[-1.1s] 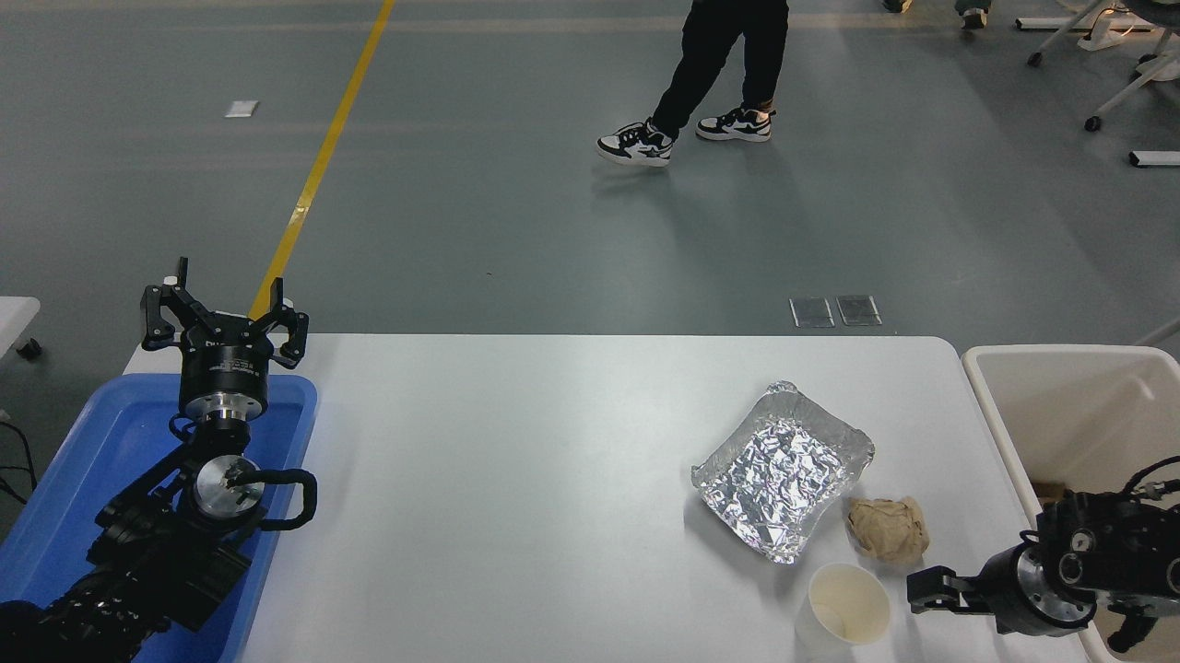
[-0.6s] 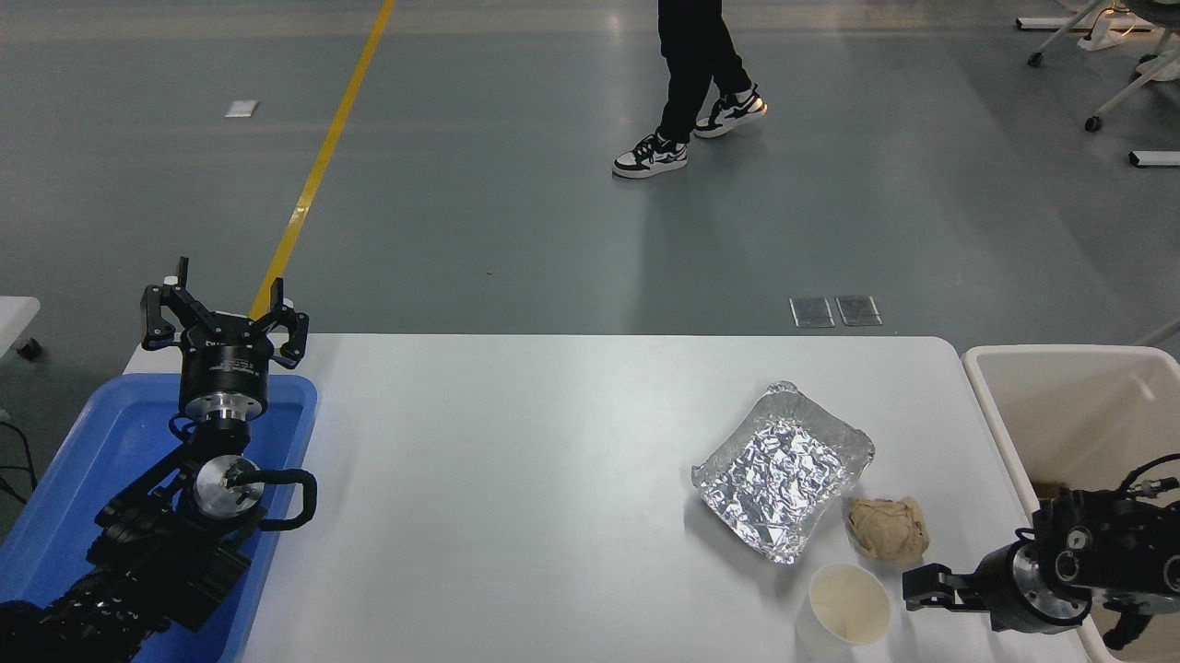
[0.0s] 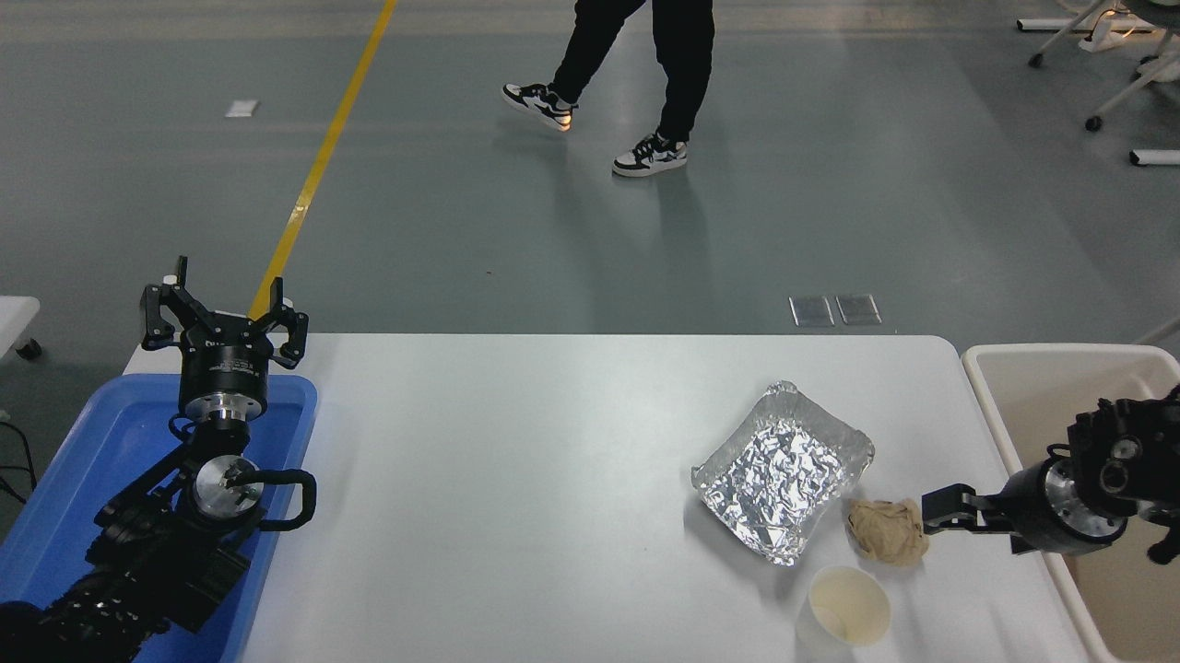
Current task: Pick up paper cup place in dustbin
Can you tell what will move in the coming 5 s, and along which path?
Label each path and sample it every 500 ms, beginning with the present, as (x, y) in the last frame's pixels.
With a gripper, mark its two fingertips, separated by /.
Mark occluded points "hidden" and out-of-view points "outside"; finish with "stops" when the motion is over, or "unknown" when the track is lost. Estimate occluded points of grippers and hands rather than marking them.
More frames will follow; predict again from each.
white paper cup: (844, 611) (844, 611) (844, 611) (844, 611) (844, 611) (844, 611) (844, 611) (844, 611) (850, 609) (880, 576) (925, 472)
robot's right gripper: (926, 543)/(1007, 563) (971, 403)/(1066, 415) (935, 327)/(1038, 319) (872, 337)/(969, 324) (836, 365)/(928, 351) (880, 482)/(971, 474) (896, 576)/(979, 562) (876, 604)/(949, 594) (896, 612)/(896, 612) (916, 608)/(916, 608) (965, 486)/(965, 486)

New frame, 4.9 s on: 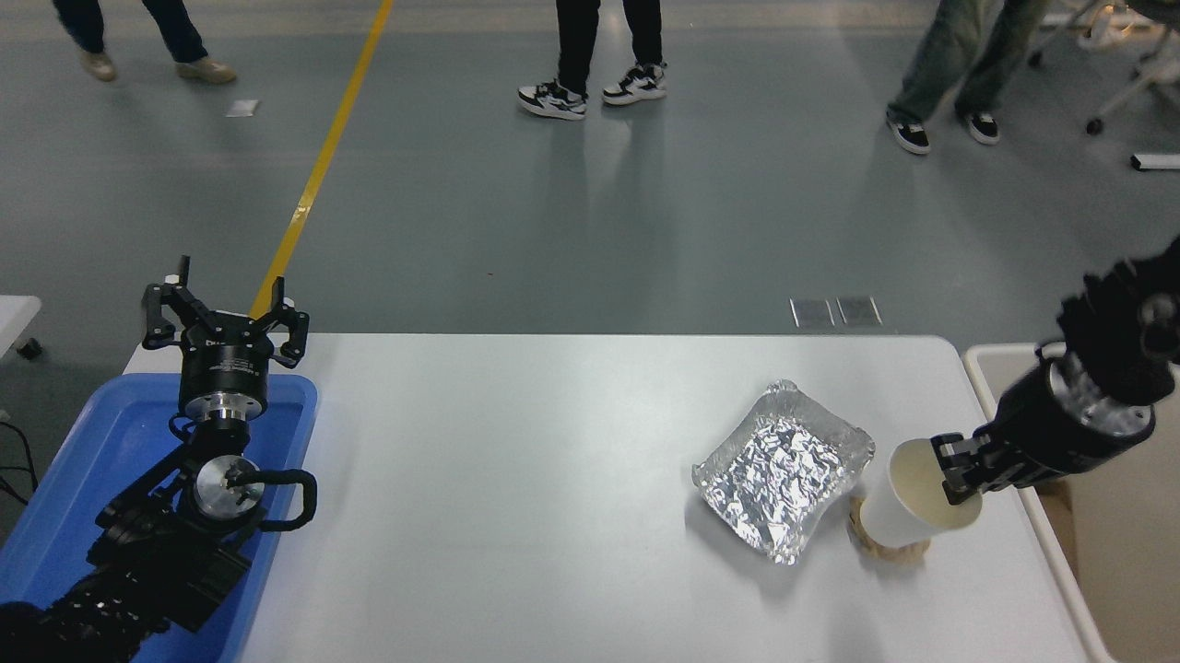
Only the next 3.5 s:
white paper cup: (920, 492) (947, 403) (1020, 317) (1088, 282) hidden (1150, 490) hidden hidden
robot's right gripper: (953, 527)/(953, 527) (999, 390)/(999, 390) (1046, 319)/(1046, 319) outside outside (1156, 494)/outside (1131, 487)/outside (1115, 323)/outside

